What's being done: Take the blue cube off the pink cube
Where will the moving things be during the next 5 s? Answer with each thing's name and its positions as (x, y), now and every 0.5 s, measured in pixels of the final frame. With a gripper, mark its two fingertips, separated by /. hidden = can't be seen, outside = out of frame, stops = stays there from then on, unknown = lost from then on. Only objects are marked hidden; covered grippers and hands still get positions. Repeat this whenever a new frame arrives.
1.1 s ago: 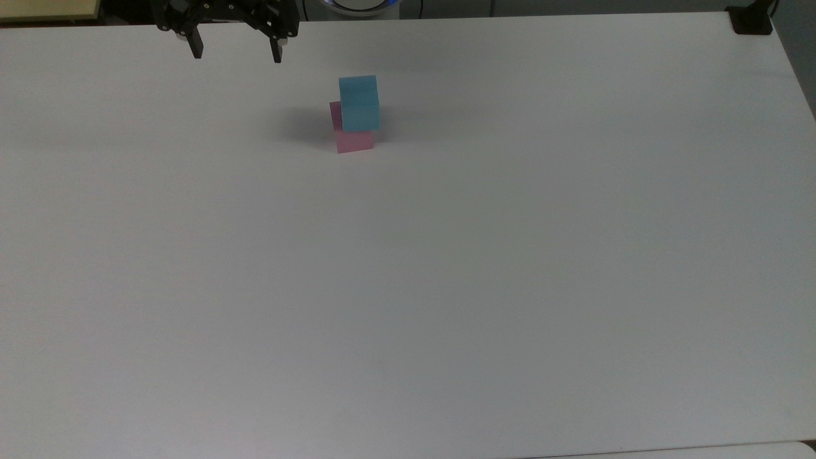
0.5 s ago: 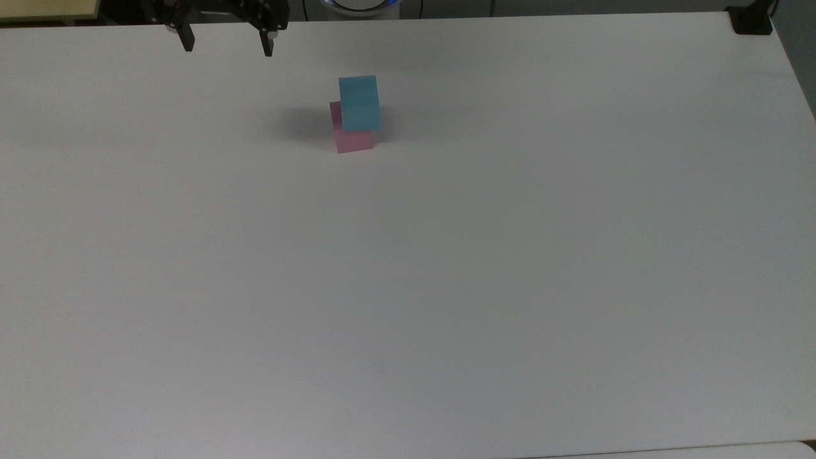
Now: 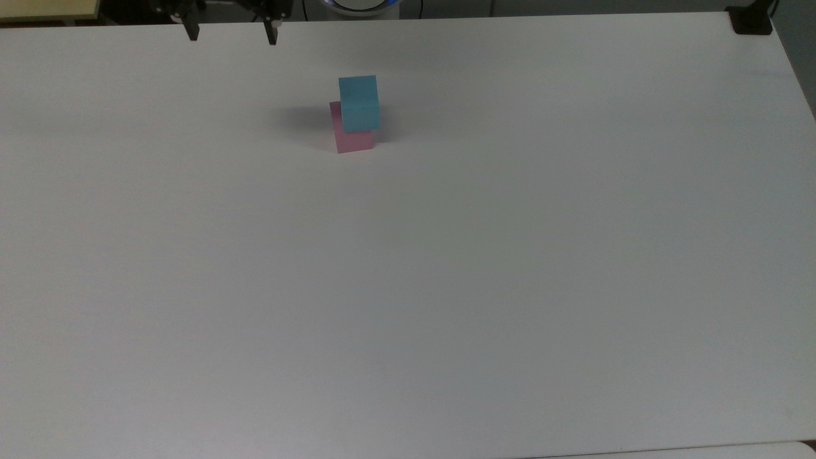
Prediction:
blue cube: (360, 103) (360, 103) (360, 103) (360, 103) (360, 103) (362, 104) (356, 111) (338, 146) (317, 191) (263, 217) (230, 237)
black two-finger gripper: (194, 40)/(273, 45) (266, 32)/(339, 28) (299, 57)/(366, 50) (316, 85)/(381, 77) (327, 94)/(388, 86) (338, 99)/(381, 93) (335, 104)/(374, 99) (317, 137)/(357, 134) (296, 183)/(337, 182) (243, 206)/(284, 208) (209, 224)/(251, 229)

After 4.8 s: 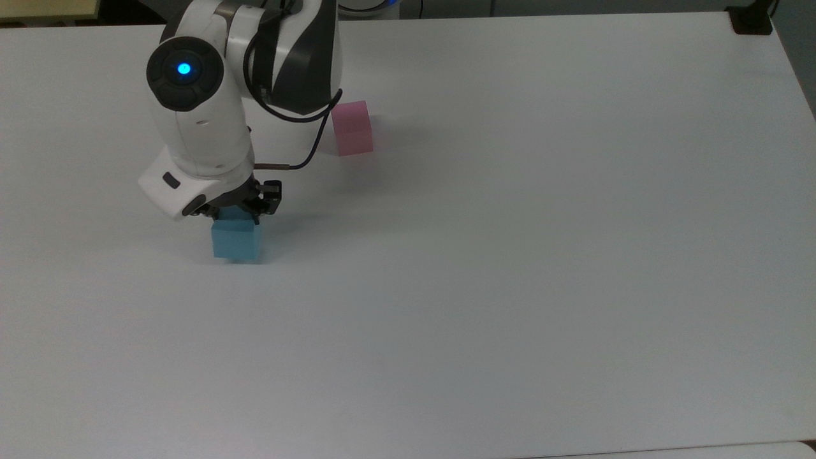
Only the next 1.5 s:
blue cube: (236, 232) (216, 248) (207, 260) (207, 260)
black two-finger gripper: (216, 219)/(258, 224) (194, 235)/(237, 240) (175, 241)/(242, 242) (147, 198)/(223, 204)

